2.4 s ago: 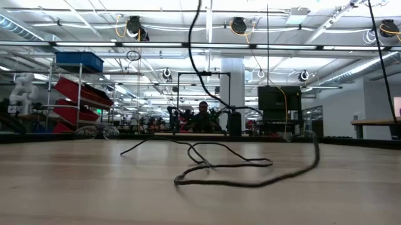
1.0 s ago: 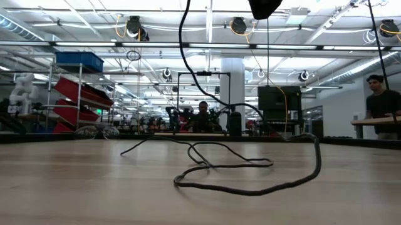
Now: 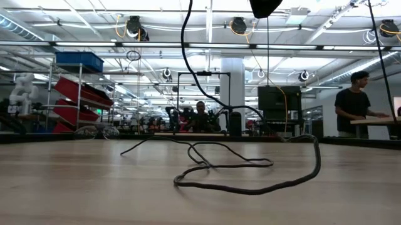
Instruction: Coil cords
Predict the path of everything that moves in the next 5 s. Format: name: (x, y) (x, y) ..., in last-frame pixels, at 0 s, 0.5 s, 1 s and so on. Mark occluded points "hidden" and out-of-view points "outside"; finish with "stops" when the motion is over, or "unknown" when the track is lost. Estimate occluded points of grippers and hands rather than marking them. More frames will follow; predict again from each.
black cord: (239, 144) (238, 146) (237, 146) (229, 142) (186, 123) (154, 112) (154, 111) (158, 114) (160, 126) (156, 128) (153, 128)

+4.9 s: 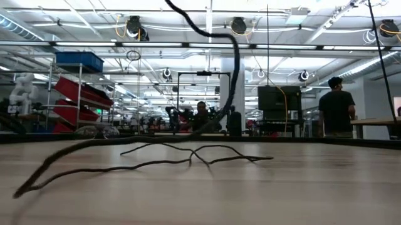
black cord: (152, 128) (157, 127) (138, 115) (119, 103) (119, 103) (118, 103) (130, 104) (134, 104) (134, 106) (127, 101) (135, 100)

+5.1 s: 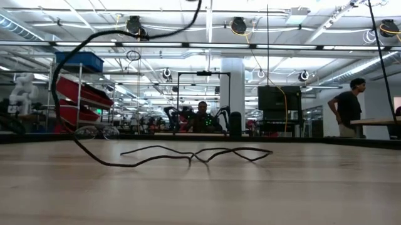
black cord: (137, 100) (154, 97) (175, 96) (155, 98) (147, 99) (144, 99) (142, 99) (148, 97) (156, 94) (163, 100) (170, 118)

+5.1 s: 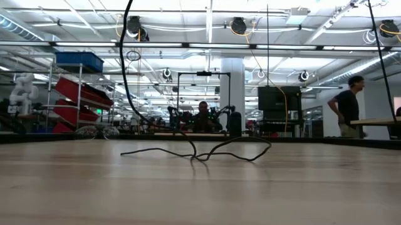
black cord: (172, 122) (172, 122) (171, 122) (164, 122) (153, 121) (144, 122) (157, 119) (165, 117) (170, 116) (161, 121) (166, 120)

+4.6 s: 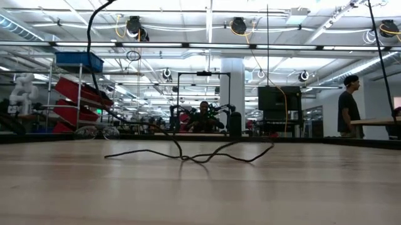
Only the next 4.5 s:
black cord: (160, 122) (168, 120) (177, 122) (186, 124) (206, 139) (252, 132) (254, 159) (239, 177) (218, 159) (215, 157)

